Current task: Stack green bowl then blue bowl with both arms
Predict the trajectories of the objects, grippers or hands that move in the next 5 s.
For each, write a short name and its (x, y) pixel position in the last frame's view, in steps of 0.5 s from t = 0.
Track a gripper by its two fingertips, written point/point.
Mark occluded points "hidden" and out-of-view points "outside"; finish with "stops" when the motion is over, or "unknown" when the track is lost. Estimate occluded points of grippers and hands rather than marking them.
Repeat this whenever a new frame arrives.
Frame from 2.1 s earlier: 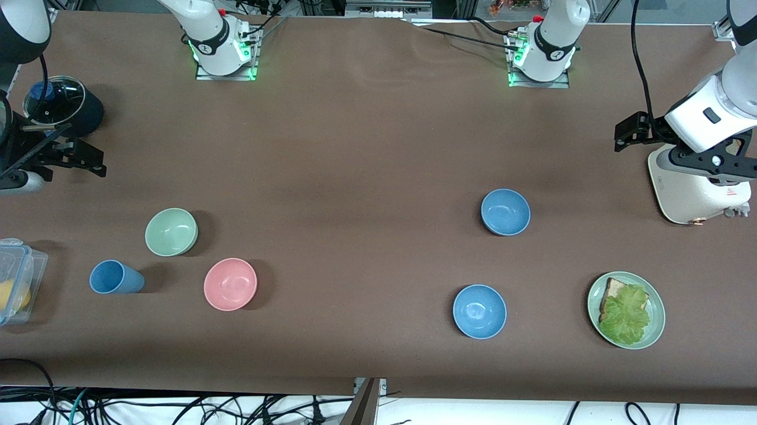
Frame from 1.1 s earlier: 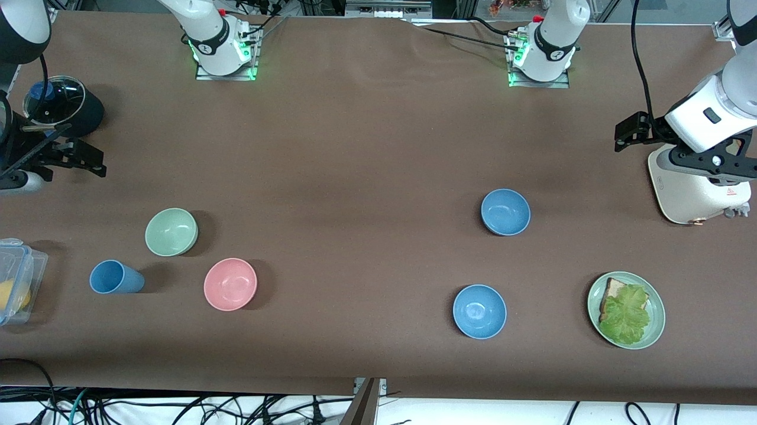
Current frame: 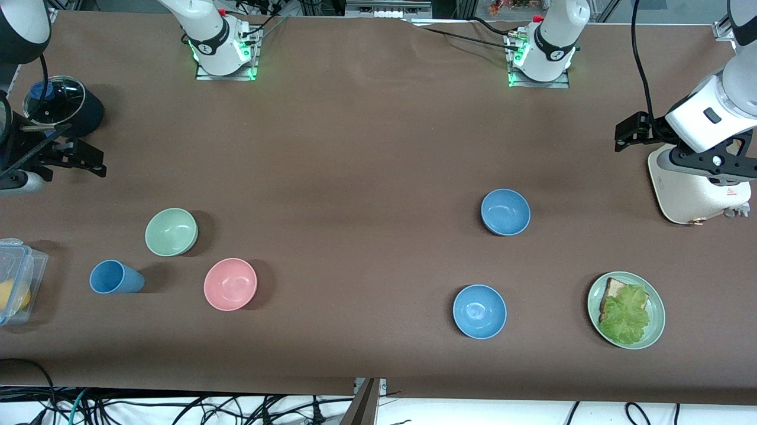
robot's right gripper: (53, 177)/(102, 173) (53, 177)/(102, 173) (53, 177)/(102, 173) (53, 177)/(102, 173) (69, 186)/(114, 183) (68, 192)/(109, 192) (91, 204)/(128, 205) (117, 215)/(150, 215) (124, 225)/(156, 225) (127, 229)/(158, 229) (140, 229)/(157, 230)

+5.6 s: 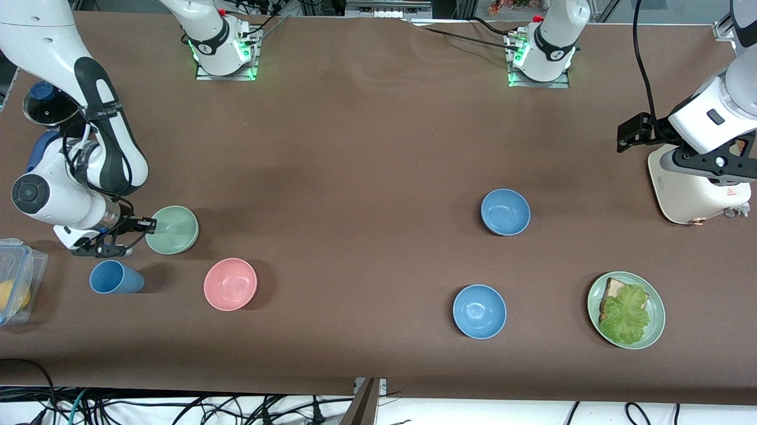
green bowl: (173, 230) (200, 222) (235, 213) (293, 204) (332, 202) (353, 201) (375, 200) stops
robot's left gripper: (620, 148)/(668, 156) (621, 148)/(669, 156) (621, 148)/(669, 156) (621, 148)/(670, 156) (621, 148)/(670, 156) (621, 148)/(670, 156) (621, 148)/(670, 156) (621, 148)/(670, 156) (621, 148)/(669, 156) (621, 148)/(669, 156) (601, 163)/(645, 170)
robot's right gripper: (150, 230)/(152, 230) (166, 226)/(168, 226) (211, 215)/(213, 215) (271, 200)/(272, 200) (311, 197)/(313, 197) (340, 195)/(342, 196) (354, 192)/(356, 192) (359, 196)/(360, 196) (357, 197)/(362, 198) (344, 197)/(369, 205) (307, 213)/(340, 218)

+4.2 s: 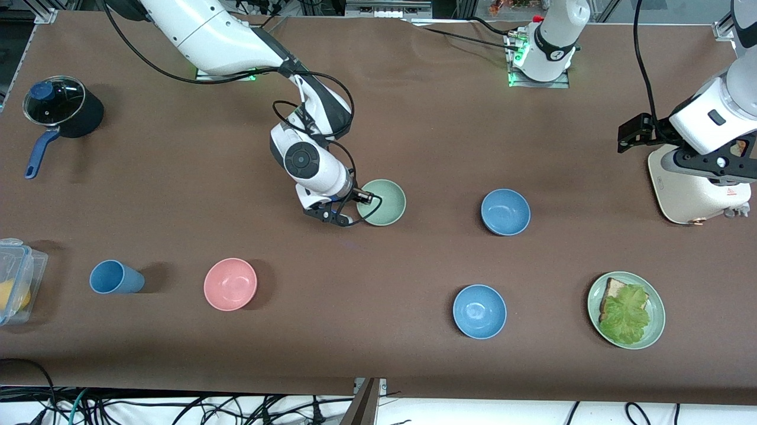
blue bowl: (505, 211) (505, 211) (505, 211) (505, 211) (505, 211) (505, 211) (495, 205) (481, 196) (422, 191) (388, 190) (385, 193)
robot's left gripper: (621, 148)/(669, 156) (619, 149)/(667, 157) (593, 169)/(635, 176) (558, 203)/(594, 210) (521, 211)/(552, 219) (517, 214)/(536, 219) (521, 216)/(524, 217) (514, 207)/(516, 208) (434, 192)/(435, 193) (408, 204)/(410, 204) (404, 200)/(405, 201)
robot's right gripper: (351, 197)/(365, 201) (331, 200)/(362, 209) (281, 226)/(315, 228) (221, 243)/(255, 239) (154, 232)/(194, 227) (116, 204)/(159, 199) (94, 185)/(141, 180) (66, 172)/(115, 170) (60, 167)/(108, 162) stops

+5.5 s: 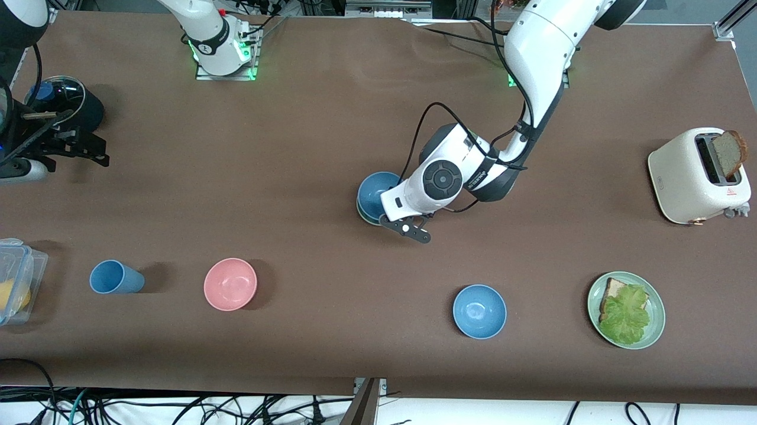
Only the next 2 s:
robot's left gripper: (404, 204)/(406, 205) (394, 203)/(413, 212) (442, 186)/(478, 198) (578, 168)/(625, 171) (606, 145)/(652, 146)

